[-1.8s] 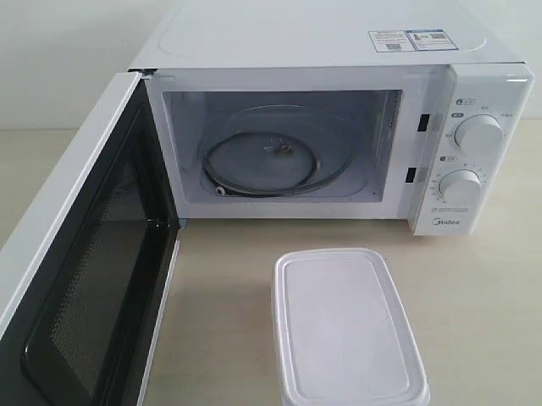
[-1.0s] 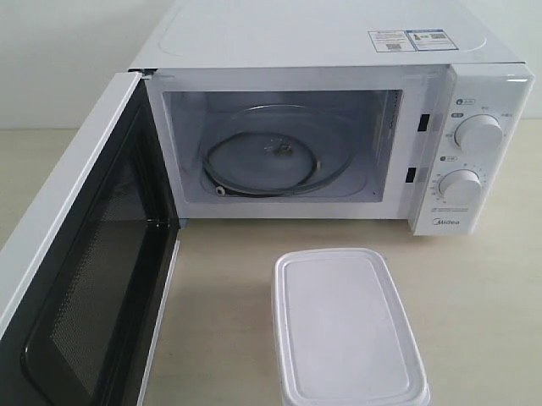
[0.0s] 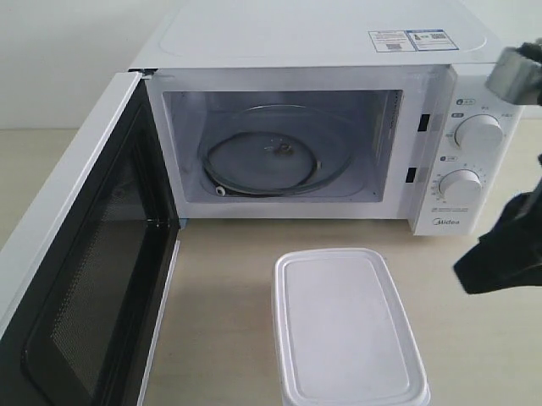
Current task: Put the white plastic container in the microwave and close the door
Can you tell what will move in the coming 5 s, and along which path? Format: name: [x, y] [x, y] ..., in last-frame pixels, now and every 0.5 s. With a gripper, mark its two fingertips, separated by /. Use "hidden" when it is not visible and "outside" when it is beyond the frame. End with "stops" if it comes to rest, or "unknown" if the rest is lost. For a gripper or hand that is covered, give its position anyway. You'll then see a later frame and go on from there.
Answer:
white plastic container: [347, 329] [347, 329] [347, 329] [347, 329] [346, 329] [340, 329] [336, 310] [337, 290] [340, 310] [311, 332] [305, 323]
robot's right gripper: [464, 277]/[465, 277] [427, 215]/[427, 215] [410, 287]/[412, 289] [392, 284]/[421, 303] [374, 303]/[404, 321] [376, 315]/[388, 323] [383, 295]/[390, 300] [392, 263]/[400, 268] [409, 300]/[417, 303] [378, 325]/[384, 326] [368, 315]/[375, 317]

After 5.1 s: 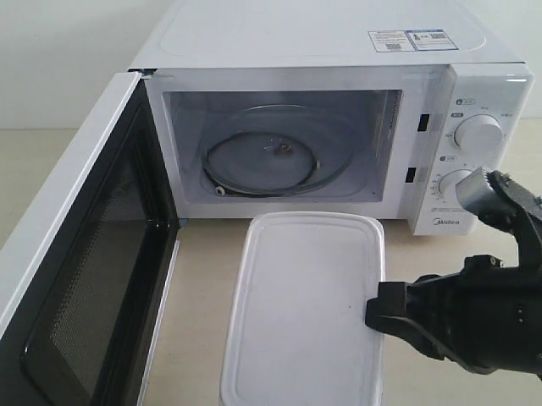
white plastic container: [305, 320] [290, 249] [282, 203] [280, 212] [272, 216] [267, 196] [274, 162] [277, 139] [272, 140] [271, 142] [271, 145]
robot's right gripper: [368, 311]/[376, 313] [366, 274]/[374, 278] [352, 205]/[356, 212] [330, 241]/[335, 247] [315, 242]/[320, 248] [310, 214]/[313, 221] [308, 177]/[310, 184] [300, 143]/[302, 150] [288, 149]/[290, 156] [288, 138]/[291, 150] [271, 151]/[277, 161]

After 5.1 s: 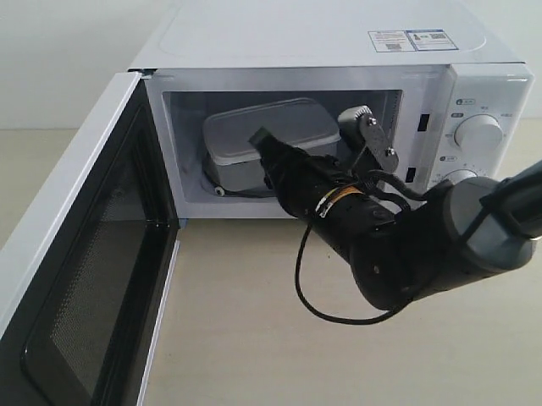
robot's right gripper: [265, 156]/[273, 164] [260, 179]/[261, 179] [252, 173]/[252, 173] [245, 154]/[245, 154] [243, 164]/[243, 164] [297, 245]/[298, 245] outside outside outside outside [430, 304]/[430, 303]

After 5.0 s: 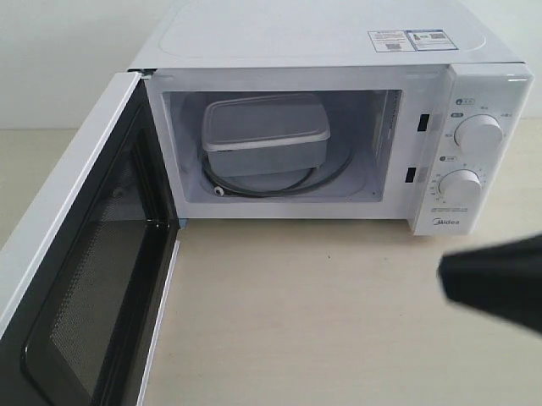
robot's right gripper: [430, 304]/[430, 303] outside outside outside outside outside outside stops

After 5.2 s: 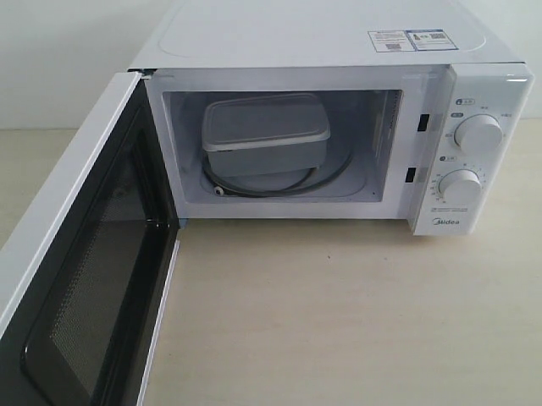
white microwave door: [89, 269] [89, 269] [213, 264] [290, 206] [289, 184] [288, 163] stops
robot's left gripper: outside outside/[1, 200] [136, 246]/[137, 250] [240, 123]/[242, 124] [241, 107]/[243, 109] [92, 85]/[95, 87] [41, 88]/[44, 91] [43, 91]/[45, 94] stops

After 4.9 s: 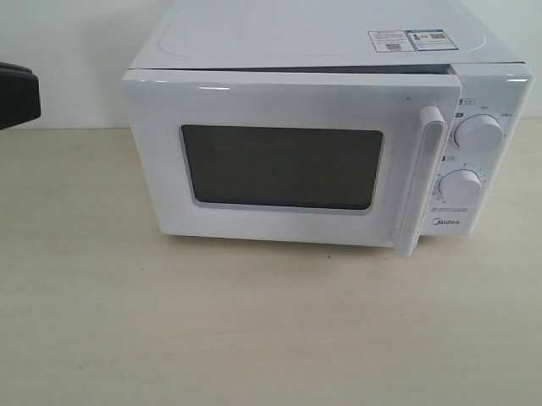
robot's right gripper: outside [339, 250]/[340, 250] [336, 114]/[337, 114] [372, 100]/[372, 100] [370, 115]/[370, 115] [381, 96]/[382, 96] [371, 126]/[372, 126] [389, 156]/[389, 156] [384, 171]/[385, 171] [401, 146]/[401, 146] outside

